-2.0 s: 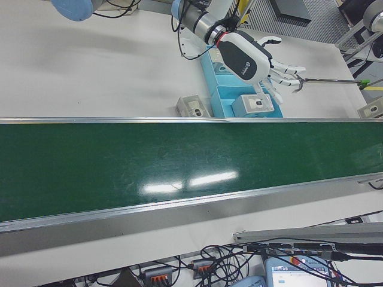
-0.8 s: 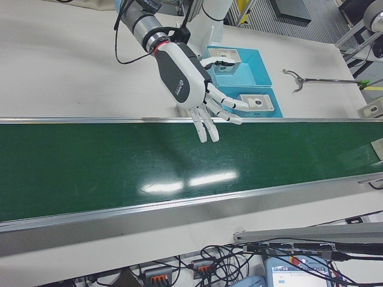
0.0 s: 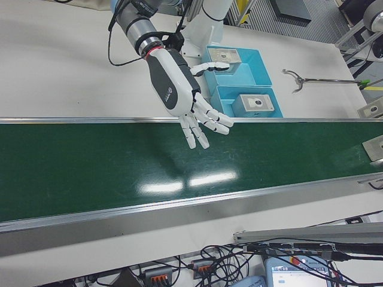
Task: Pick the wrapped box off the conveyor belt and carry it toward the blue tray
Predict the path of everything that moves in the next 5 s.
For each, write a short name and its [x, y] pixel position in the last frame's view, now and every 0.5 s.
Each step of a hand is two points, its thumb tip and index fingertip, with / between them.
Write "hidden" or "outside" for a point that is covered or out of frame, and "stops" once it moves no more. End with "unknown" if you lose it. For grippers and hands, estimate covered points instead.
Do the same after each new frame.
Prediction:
plastic-wrapped beige box: [375, 148] [373, 147] [370, 147] [367, 146] [364, 145] [361, 145] [357, 145] [352, 145] [346, 145] [339, 146] [332, 146]
white five-fingered robot hand: [229, 66]/[233, 124] [228, 70]/[234, 123] [228, 74]/[234, 122] [228, 71]/[234, 122] [228, 66]/[234, 123] [229, 62]/[233, 124] [229, 64]/[233, 123] [229, 65]/[234, 123] [230, 73]/[235, 129] [231, 82]/[236, 137] [236, 95]/[243, 152]

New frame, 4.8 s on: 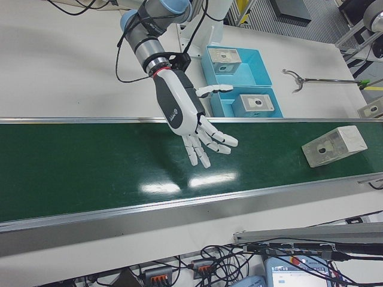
plastic-wrapped beige box: [335, 146] [326, 146] [319, 147] [311, 147] [302, 147] [294, 148] [285, 149] [275, 149] [265, 149] [256, 149] [247, 149]
white five-fingered robot hand: [232, 88]/[237, 143] [245, 109]/[255, 171] [242, 112]/[251, 167] [238, 114]/[247, 163] [233, 113]/[239, 165] [230, 114]/[233, 169] [232, 116]/[235, 169] [234, 119]/[239, 171] [237, 122]/[243, 172] [238, 123]/[244, 170] [238, 123]/[244, 167]

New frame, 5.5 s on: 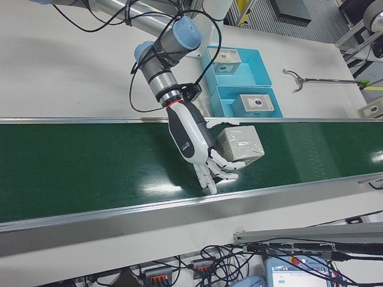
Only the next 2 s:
plastic-wrapped beige box: [237, 149] [248, 134] [259, 120] [273, 92] [289, 56]
white five-fingered robot hand: [239, 123]/[245, 164] [251, 110]/[255, 151] [264, 97]/[265, 138] [272, 73]/[281, 108] [276, 40]/[300, 65]

